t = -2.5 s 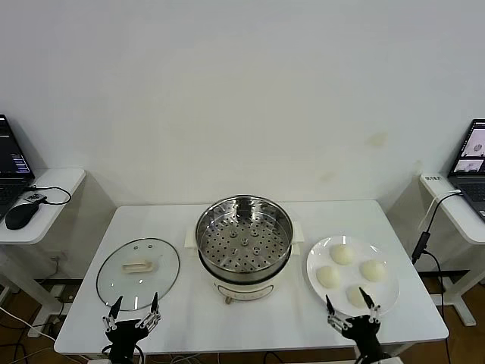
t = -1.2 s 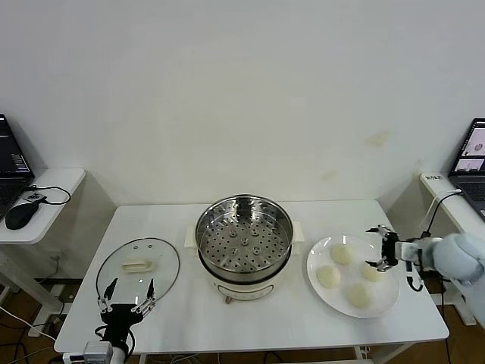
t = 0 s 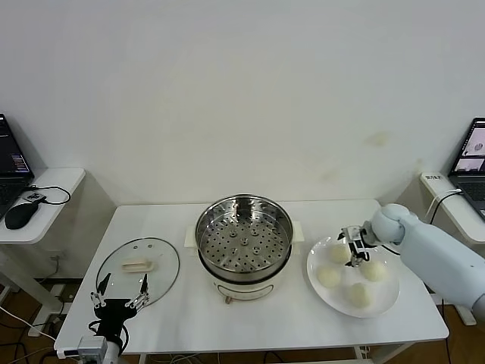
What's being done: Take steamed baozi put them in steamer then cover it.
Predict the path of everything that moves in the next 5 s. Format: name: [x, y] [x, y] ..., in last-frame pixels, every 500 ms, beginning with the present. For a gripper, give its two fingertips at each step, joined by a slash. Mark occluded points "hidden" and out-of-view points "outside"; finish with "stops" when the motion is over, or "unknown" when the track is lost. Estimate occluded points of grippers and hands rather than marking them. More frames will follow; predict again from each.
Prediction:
white baozi: [342, 253] [341, 253] [345, 248] [334, 227] [296, 196] [253, 211] [245, 219] stops
robot's left gripper: [109, 274]/[144, 274] [107, 274]/[142, 274] [105, 273]/[140, 273] [105, 272]/[141, 272] [106, 272]/[141, 273] [105, 274]/[141, 274] [105, 274]/[140, 274] [103, 272]/[139, 272] [97, 268]/[133, 268] stops
robot's right gripper: [339, 242]/[345, 266] [339, 245]/[344, 266] [342, 244]/[347, 262] [340, 208]/[346, 228] [283, 190]/[293, 210] [245, 208]/[260, 223] [237, 216]/[254, 227] [234, 214]/[257, 226] [252, 197]/[272, 217] [310, 208]/[322, 237] [338, 240]/[348, 270]

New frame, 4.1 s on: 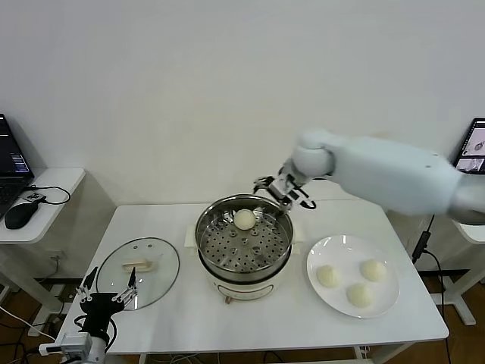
white baozi: [328, 276] [328, 276] [328, 276] [328, 276] [328, 276] [328, 276] [331, 267] [326, 234] [286, 211] [244, 219] [227, 229]
robot's left gripper: [96, 267]/[132, 267] [97, 266]/[133, 267] [96, 268]/[132, 268] [94, 268]/[130, 268] [92, 267]/[128, 267] [93, 267]/[129, 267] [94, 266]/[130, 266] [99, 263]/[135, 264] [97, 259]/[132, 261] [93, 258]/[130, 260] [91, 258]/[128, 259]
robot's right gripper: [262, 195]/[281, 218] [320, 213]/[330, 243] [339, 245]/[350, 275] [341, 263]/[351, 292] [333, 265]/[342, 292] [326, 267]/[333, 291] [330, 266]/[335, 285] [329, 222]/[334, 243] [285, 196]/[288, 218] [242, 212]/[244, 234] [225, 225]/[226, 246]

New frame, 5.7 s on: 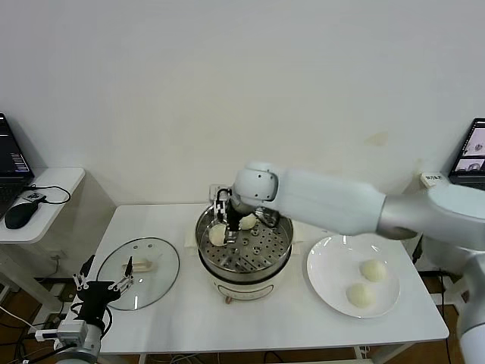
white baozi: [359, 295] [359, 295] [359, 295] [359, 295] [359, 294] [360, 290] [358, 276] [339, 225] [287, 215] [253, 239] [244, 257]
robot's left gripper: [92, 255]/[129, 257] [94, 255]/[131, 257] [99, 257]/[135, 259] [98, 258]/[134, 261] [95, 259]/[131, 261] [94, 260]/[130, 262] [93, 258]/[130, 260] [95, 255]/[132, 257] [89, 252]/[128, 254] [84, 248]/[123, 248] [84, 247]/[123, 248]
robot's right gripper: [226, 216]/[226, 244] [280, 208]/[286, 237] [346, 239]/[356, 269] [368, 274]/[380, 305] [359, 280]/[369, 309] [359, 285]/[366, 308] [359, 276]/[363, 293] [342, 217]/[345, 234] [282, 203]/[289, 222] [246, 232]/[259, 249] [239, 251]/[255, 265]

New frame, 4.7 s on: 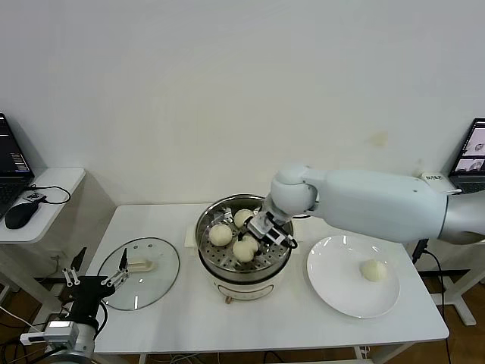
white baozi: [373, 270] [373, 270] [373, 270] [373, 270] [373, 270] [373, 270] [373, 270] [373, 268] [367, 250] [329, 197] [282, 213]
robot's left gripper: [83, 247]/[123, 248] [84, 248]/[124, 248] [84, 244]/[123, 245] [91, 243]/[129, 246] [94, 247]/[132, 250] [93, 250]/[130, 253] [91, 249]/[129, 253] [91, 249]/[129, 252] [90, 247]/[128, 251] stops
robot's right gripper: [241, 243]/[255, 258] [238, 251]/[257, 267] [249, 217]/[270, 240] [316, 204]/[326, 233] [365, 239]/[374, 268] [380, 255]/[388, 283] [377, 258]/[382, 285] [374, 260]/[378, 282] [375, 248]/[378, 268] [337, 191]/[338, 213] [280, 202]/[281, 225]

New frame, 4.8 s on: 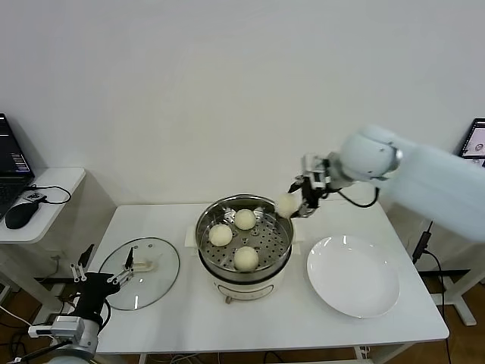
white baozi: [287, 206] [275, 225] [268, 232] stops
robot's left gripper: [92, 245]/[130, 248] [91, 243]/[130, 246] [92, 243]/[131, 245] [92, 242]/[130, 245] [91, 242]/[129, 245] [92, 246]/[129, 249] [88, 245]/[120, 258] [110, 251]/[126, 269] [124, 253]/[132, 272] [130, 247]/[136, 266] [130, 242]/[136, 261]
robot's right gripper: [295, 193]/[296, 216] [276, 215]/[277, 238] [273, 226]/[272, 247] [269, 222]/[268, 246] [269, 204]/[263, 232] [291, 185]/[272, 210] [355, 195]/[324, 210] [414, 233]/[376, 239] [446, 249]/[404, 251] [456, 256]/[413, 256] [455, 259]/[412, 260]

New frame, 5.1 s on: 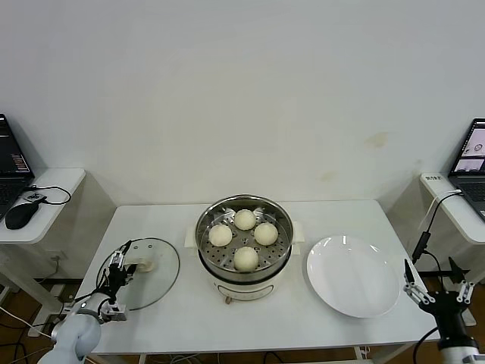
glass lid with cream handle: [138, 274] [137, 273] [136, 273] [124, 263] [126, 238] [169, 230] [201, 229] [228, 229] [240, 230] [243, 233] [246, 234]
robot's left gripper: [130, 241]/[136, 260] [132, 243]/[136, 256] [133, 251]/[134, 253] [126, 242]/[127, 243] [110, 216]/[111, 218] [155, 201]/[156, 203] [201, 197]/[201, 200] [222, 195]/[223, 197] [240, 199]/[240, 201] [243, 203]/[243, 205] [245, 205]/[245, 207]
robot's right gripper: [454, 260]/[412, 260] [447, 262]/[406, 262] [440, 263]/[400, 264] [431, 263]/[392, 265] [420, 264]/[382, 268] [413, 268]/[375, 270] [410, 276]/[372, 275] [403, 278]/[367, 277] [401, 280]/[364, 280] [399, 281]/[363, 280] [396, 282]/[360, 282]

